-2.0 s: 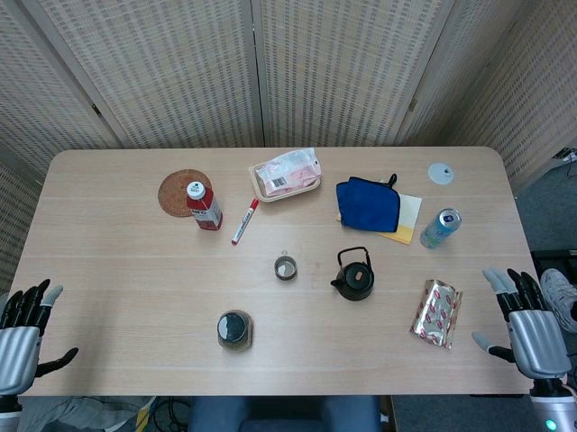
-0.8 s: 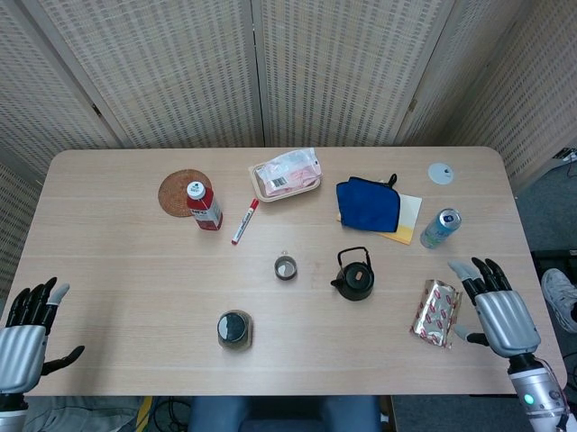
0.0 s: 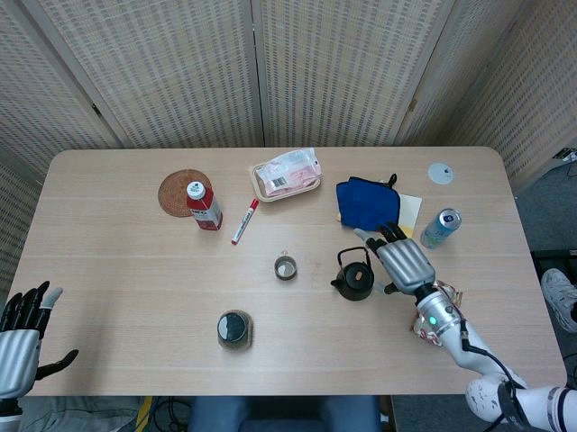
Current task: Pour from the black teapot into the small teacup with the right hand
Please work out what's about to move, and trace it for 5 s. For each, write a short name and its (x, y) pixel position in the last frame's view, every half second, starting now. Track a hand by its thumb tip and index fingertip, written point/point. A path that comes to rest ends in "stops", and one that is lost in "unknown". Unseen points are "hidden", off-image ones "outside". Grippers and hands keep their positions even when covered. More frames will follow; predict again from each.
black teapot: (354, 277) (354, 277) (354, 277) (355, 280) (357, 286) (358, 290) stops
left robot hand: (78, 351)/(61, 289) (73, 351)/(56, 290) (68, 352)/(49, 290) (64, 353)/(44, 291) (62, 353)/(42, 292) (60, 355)/(39, 293) (59, 355)/(37, 293) (58, 355)/(36, 294) (59, 356)/(37, 295) (63, 356)/(37, 296) (69, 355)/(38, 297)
right robot hand: (374, 284)/(355, 230) (355, 274)/(337, 224) (347, 274)/(331, 228) (346, 277)/(331, 232) (355, 286)/(336, 241) (380, 313)/(352, 271) (387, 326)/(363, 284) (386, 333)/(364, 294) (374, 334)/(362, 296) (360, 334)/(362, 296) (361, 334)/(362, 297)

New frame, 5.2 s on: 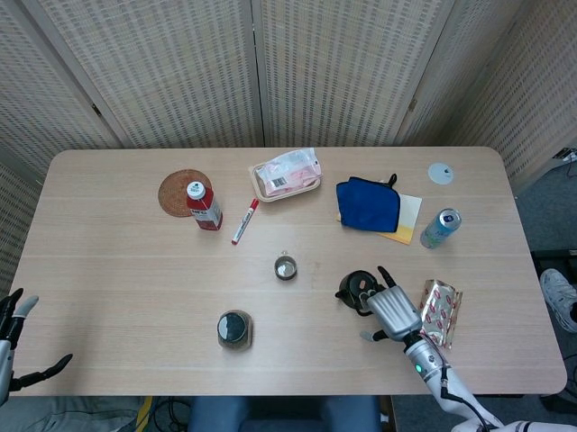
black teapot: (358, 292) (359, 292) (361, 293) (361, 294) (363, 295) (364, 294) (352, 281) (337, 265) (318, 250) (305, 244) (306, 242)
left robot hand: (71, 355)/(38, 297) (70, 355)/(35, 298) (70, 355)/(35, 298) (65, 356)/(29, 300) (65, 356)/(28, 299) (67, 353)/(31, 298) (66, 353)/(29, 297) (63, 354)/(26, 298) (58, 357)/(19, 302) (54, 360)/(13, 305) (53, 362)/(12, 307)
right robot hand: (362, 334)/(362, 297) (363, 338)/(363, 301) (367, 341)/(366, 305) (369, 329)/(362, 299) (360, 313)/(359, 286) (345, 302)/(357, 279) (331, 282)/(342, 265) (314, 262)/(324, 251) (295, 250)/(303, 242) (283, 253)/(288, 241) (280, 267)/(284, 243)

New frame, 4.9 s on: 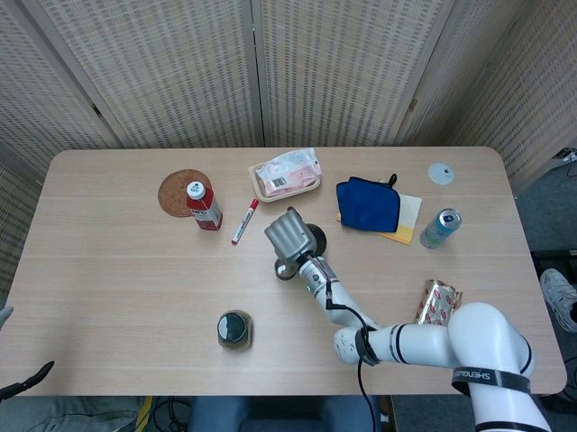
black teapot: (307, 242) (305, 240) (306, 239) (308, 237) (311, 235) (312, 235) (311, 237) (309, 243) (318, 248) (341, 252) (344, 255)
left robot hand: (53, 362)/(12, 307) (52, 363)/(11, 310) (52, 364)/(11, 311) (51, 365)/(9, 311) (50, 365)/(8, 311) (50, 365)/(8, 311) (50, 365)/(7, 311) (50, 365)/(7, 311) (54, 364)/(12, 310) (62, 362)/(24, 307) (67, 361)/(29, 306)
right robot hand: (280, 266)/(284, 243) (280, 268)/(283, 245) (279, 268)/(282, 245) (280, 267)/(284, 244) (281, 267)/(285, 244) (281, 267)/(285, 243) (280, 268)/(284, 244) (280, 264)/(285, 245) (292, 254)/(298, 242) (320, 247)/(327, 235) (329, 251)/(336, 235)

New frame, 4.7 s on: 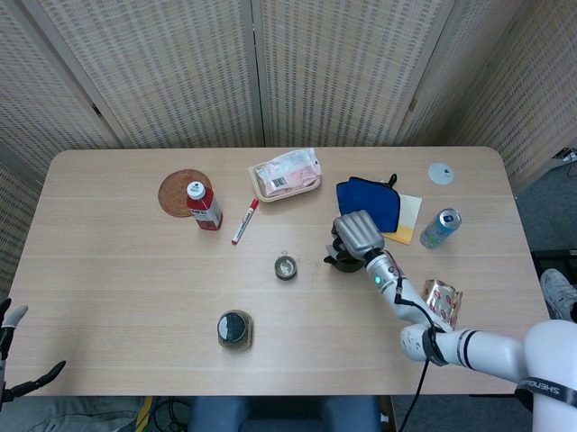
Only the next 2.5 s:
left robot hand: (65, 362)/(27, 307) (68, 361)/(31, 305) (68, 362)/(32, 306) (68, 363)/(30, 307) (67, 362)/(28, 306) (75, 355)/(42, 298)
right robot hand: (327, 247)/(335, 235) (331, 255)/(337, 235) (335, 261)/(338, 237) (338, 266)/(339, 235) (339, 266)/(333, 226) (398, 266)/(386, 220)

